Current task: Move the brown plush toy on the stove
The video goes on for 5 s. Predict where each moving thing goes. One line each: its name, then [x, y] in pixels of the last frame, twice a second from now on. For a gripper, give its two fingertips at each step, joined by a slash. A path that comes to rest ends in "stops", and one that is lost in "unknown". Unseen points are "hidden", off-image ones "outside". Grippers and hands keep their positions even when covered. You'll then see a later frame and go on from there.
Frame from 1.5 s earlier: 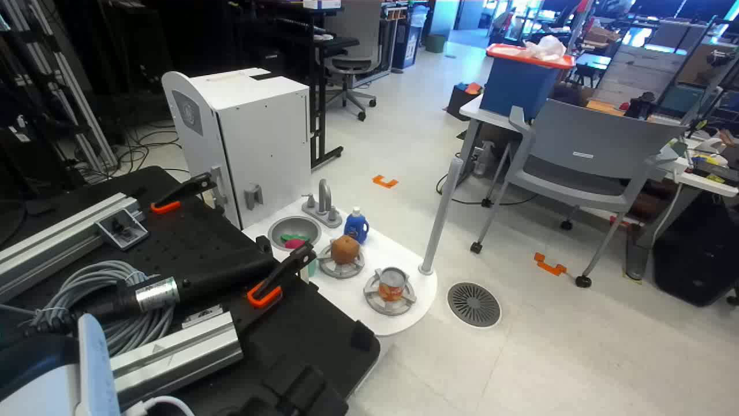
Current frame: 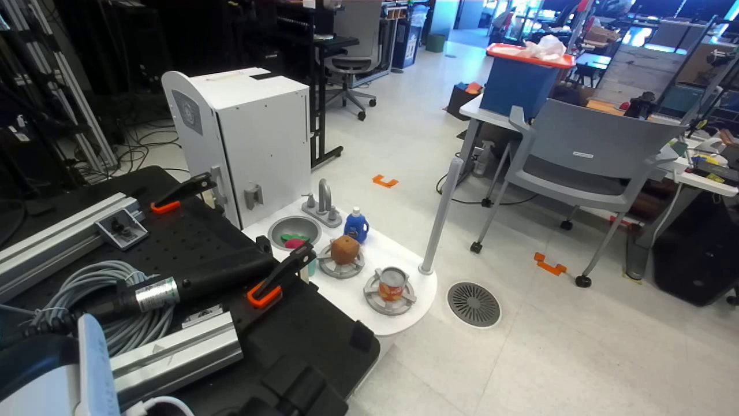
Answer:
brown plush toy: [344, 250] [344, 250] [344, 250] [344, 250] [344, 250] [344, 251] [345, 262] [347, 275] [348, 287] stops
gripper: [326, 33]/[272, 23] [349, 152]/[316, 133] [353, 204]/[328, 185] [360, 233]/[336, 217] [357, 257]/[334, 242] [354, 262]/[335, 250] [353, 259]/[345, 254] [351, 264]/[343, 260] [351, 295]/[343, 290] [347, 305]/[339, 300] [353, 290]/[343, 285]

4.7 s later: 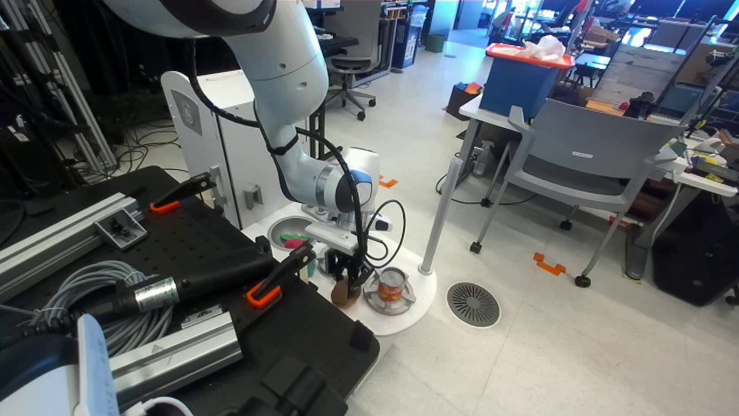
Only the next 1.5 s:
gripper: [349, 297]/[341, 293] [359, 288]/[343, 280] [364, 302]/[338, 293] [355, 286]/[328, 280]

